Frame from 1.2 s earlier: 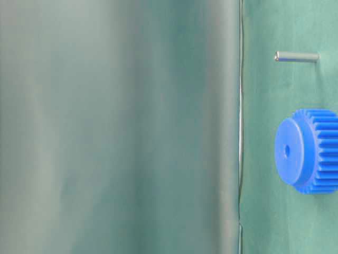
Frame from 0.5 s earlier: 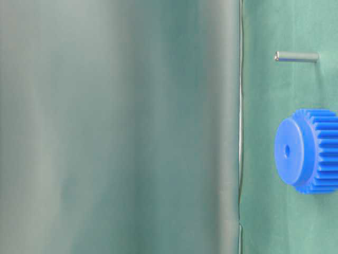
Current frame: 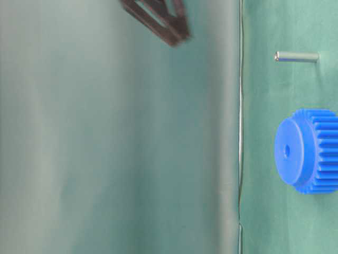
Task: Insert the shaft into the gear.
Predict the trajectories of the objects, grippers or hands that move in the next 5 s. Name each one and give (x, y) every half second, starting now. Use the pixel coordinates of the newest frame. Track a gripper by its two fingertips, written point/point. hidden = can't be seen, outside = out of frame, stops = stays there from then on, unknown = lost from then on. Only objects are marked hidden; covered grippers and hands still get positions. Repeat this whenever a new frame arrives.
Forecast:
silver metal shaft: (297, 57) (297, 57) (275, 60) (253, 63) (237, 81) (231, 122) (228, 153) (257, 152) (275, 151) (290, 150) (299, 150)
black robot gripper: (187, 39)/(176, 44) (288, 60)/(266, 62) (264, 65)/(249, 65) (238, 69)/(231, 68) (221, 88)/(218, 87) (214, 130)/(212, 129) (212, 161)/(209, 159) (242, 160)/(239, 158) (260, 160)/(257, 158) (275, 158)/(271, 156) (285, 157)/(281, 155)

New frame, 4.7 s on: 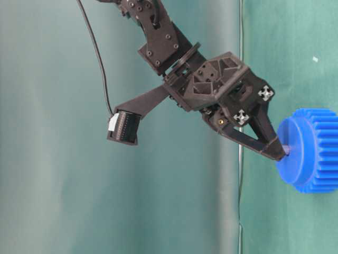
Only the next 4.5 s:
black robot gripper: (283, 157)/(279, 156) (287, 157)/(283, 155) (295, 162)/(275, 150) (236, 126)/(222, 118) (177, 90)/(169, 86) (128, 39)/(128, 28) (135, 25)/(135, 11) (138, 16)/(139, 2) stops

